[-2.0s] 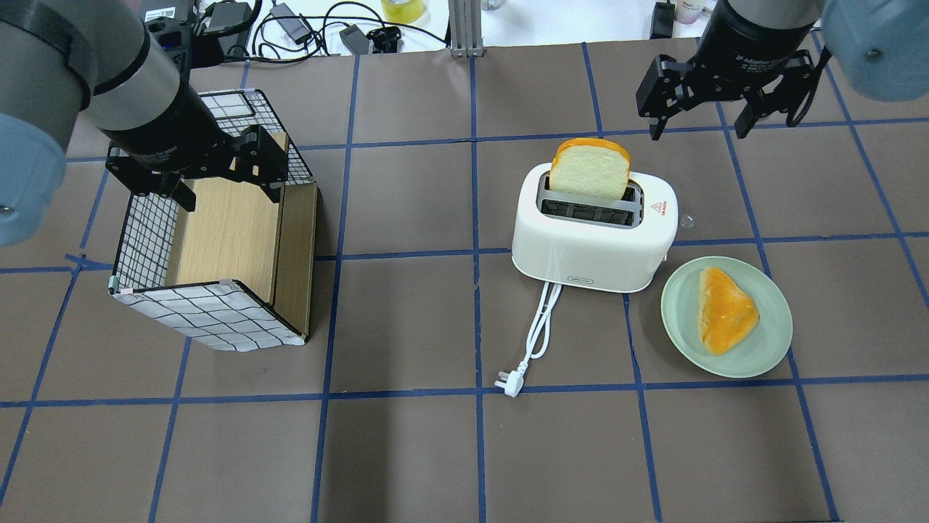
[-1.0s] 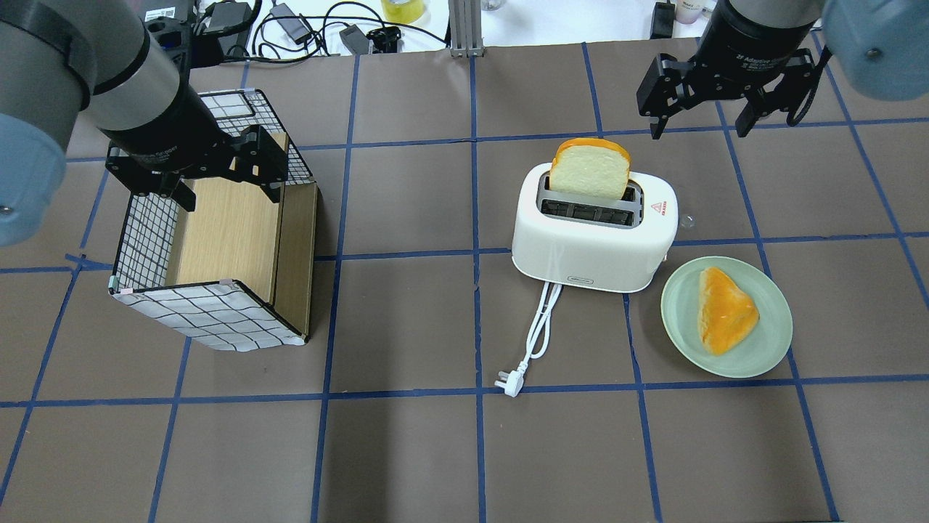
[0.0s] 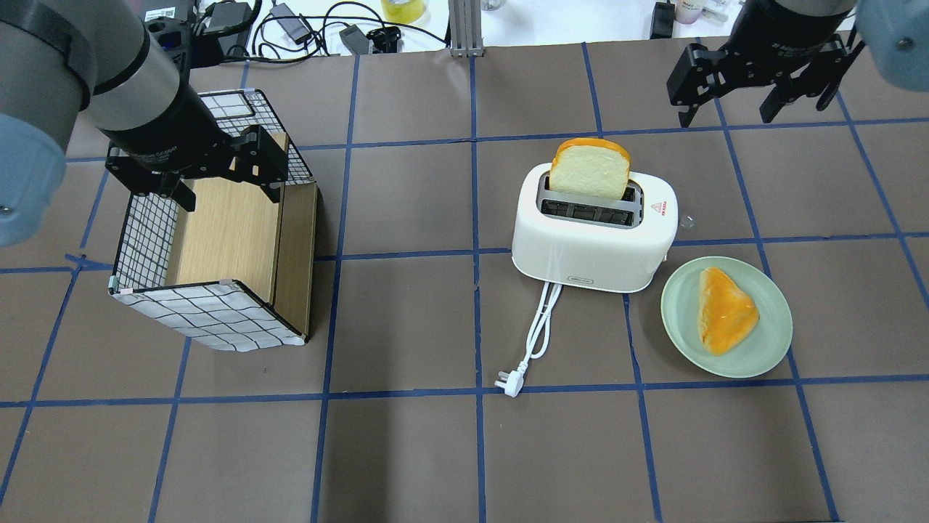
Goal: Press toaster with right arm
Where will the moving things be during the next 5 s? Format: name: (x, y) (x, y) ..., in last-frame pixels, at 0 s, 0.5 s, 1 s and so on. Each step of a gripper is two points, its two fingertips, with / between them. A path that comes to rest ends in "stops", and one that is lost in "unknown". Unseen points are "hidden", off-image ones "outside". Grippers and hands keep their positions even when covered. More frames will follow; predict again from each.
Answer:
robot's right gripper: (686, 119)/(761, 116) (736, 122)/(774, 121) (747, 135)/(754, 135) (714, 172)/(717, 173) (705, 201)/(708, 202) (714, 195)/(715, 196) (707, 206)/(707, 206) (697, 214)/(698, 214) (692, 213)/(692, 213) (689, 217)/(689, 217) (686, 223)/(686, 223)

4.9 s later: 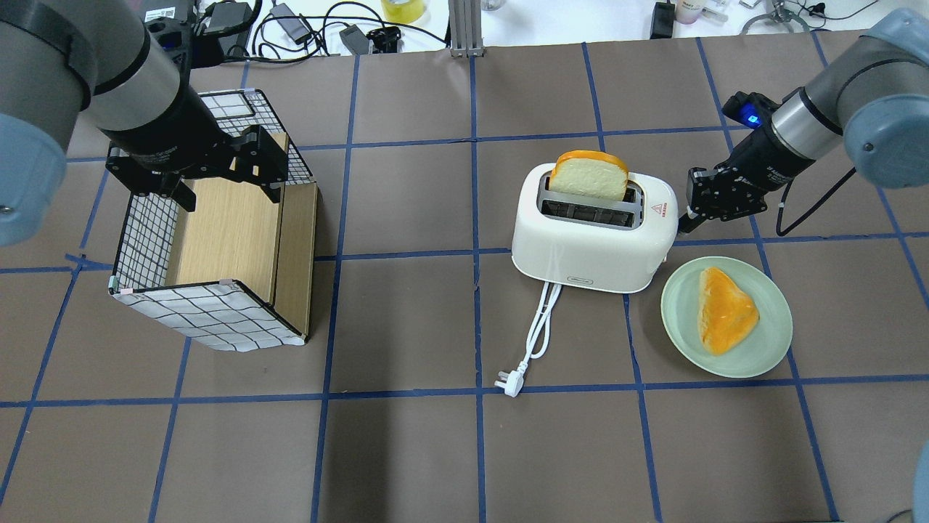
robot's right gripper: (686, 222)/(686, 222) (684, 226)/(684, 226) (681, 231)/(681, 231) (679, 234)/(680, 235) (698, 199)/(700, 199) (728, 148)/(764, 159) (788, 100)/(866, 112) (722, 90)/(803, 104) (675, 96)/(752, 105) (650, 101)/(725, 108) (654, 107)/(730, 113)

